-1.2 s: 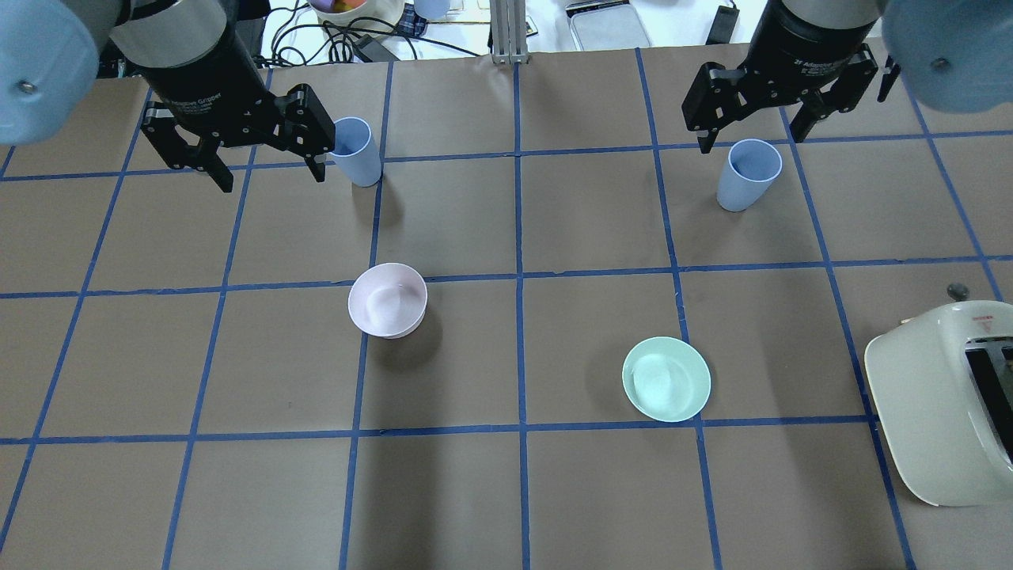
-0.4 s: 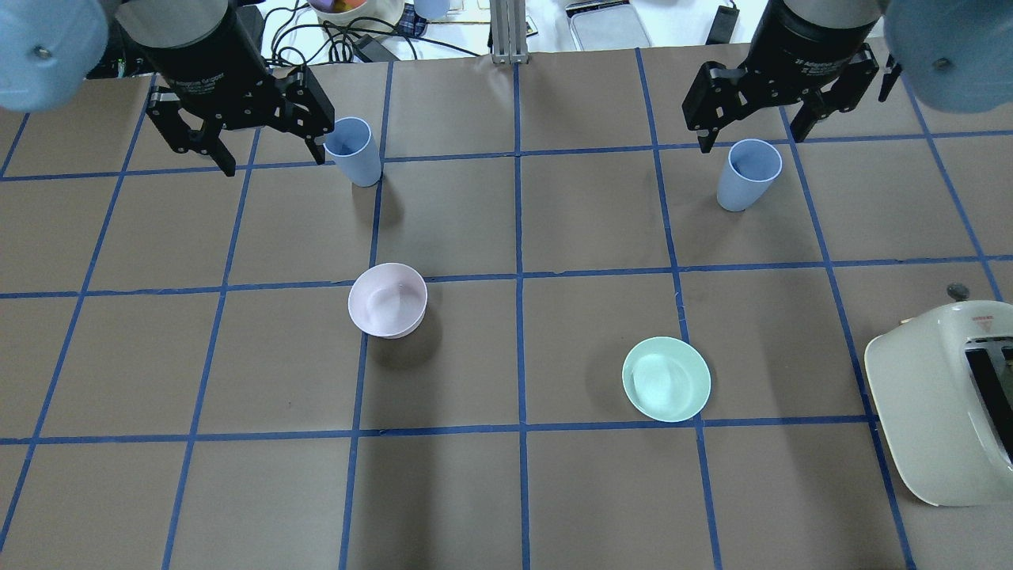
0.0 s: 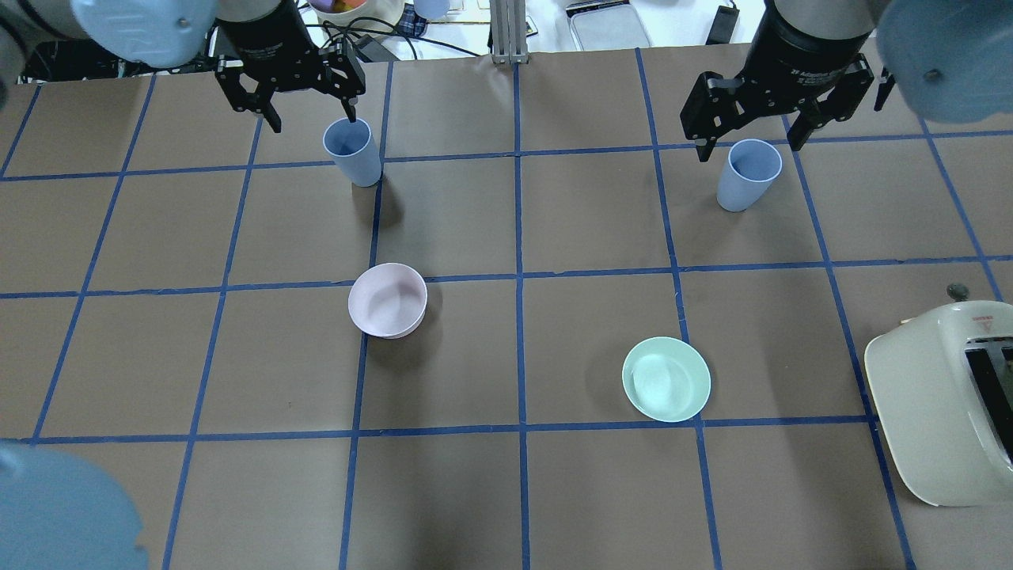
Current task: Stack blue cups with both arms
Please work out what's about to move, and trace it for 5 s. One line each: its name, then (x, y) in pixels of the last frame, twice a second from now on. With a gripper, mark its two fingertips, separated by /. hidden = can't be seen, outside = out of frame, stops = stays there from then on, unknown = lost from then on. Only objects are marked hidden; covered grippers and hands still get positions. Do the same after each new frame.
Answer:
blue cup: (355, 152) (355, 152) (358, 153) (380, 157) (468, 189) (516, 242) (522, 258) stops
blue cup: (749, 174) (749, 174) (749, 174) (749, 174) (749, 174) (749, 174) (749, 173) (749, 169) (750, 166) (703, 156) (623, 141)
robot's left gripper: (282, 129)/(351, 118) (330, 134)/(385, 126) (352, 151)/(385, 146) (397, 144)/(399, 144) (491, 177)/(494, 177) (542, 235)/(545, 235) (538, 247)/(551, 245) (476, 212)/(533, 204) (362, 183)/(439, 172) (276, 208)/(356, 193) (239, 203)/(321, 188)
robot's right gripper: (704, 154)/(787, 145) (719, 151)/(802, 145) (748, 149)/(828, 147) (783, 140)/(854, 139) (777, 138)/(840, 136) (763, 146)/(821, 144) (756, 159)/(813, 158) (762, 170)/(794, 170) (774, 168)/(777, 168) (764, 137)/(767, 137) (657, 129)/(660, 129)

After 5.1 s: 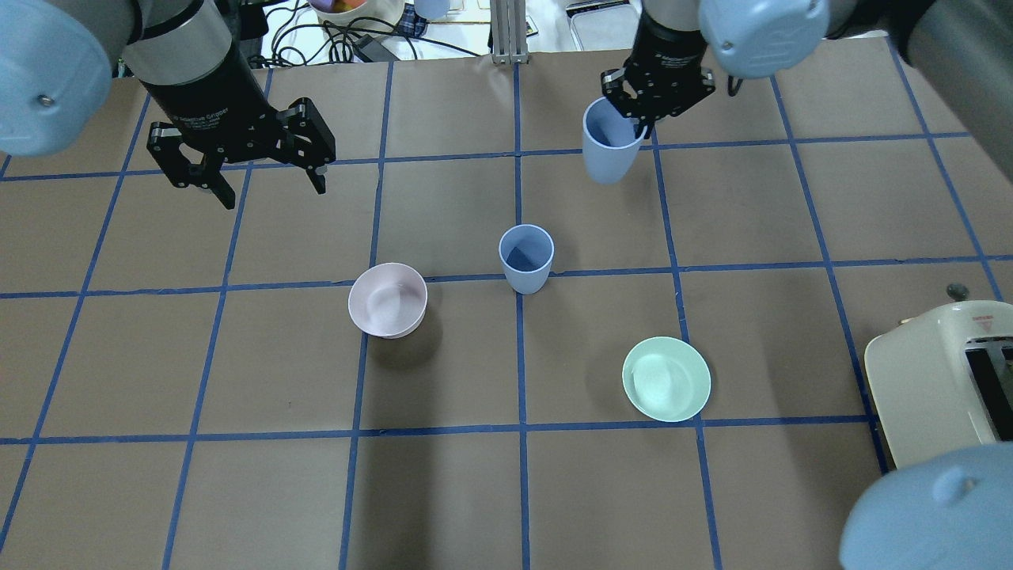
blue cup: (611, 139) (547, 175) (540, 203) (534, 216) (529, 228) (527, 235) stops
robot's left gripper: (237, 204)/(319, 190) (214, 199)/(298, 189) (223, 182)/(301, 170) (241, 178)/(320, 163) (256, 203)/(340, 192) (236, 221)/(323, 209) (232, 220)/(320, 209) (238, 204)/(324, 195) (252, 190)/(336, 182) stops
robot's right gripper: (639, 135)/(642, 135) (576, 170)/(579, 170) (566, 198)/(570, 198) (558, 208)/(561, 208) (556, 221)/(559, 221) (552, 222)/(565, 222) (582, 162)/(650, 163) (669, 121)/(746, 120) (690, 114)/(771, 111) (697, 118)/(779, 114) (698, 119)/(780, 116)

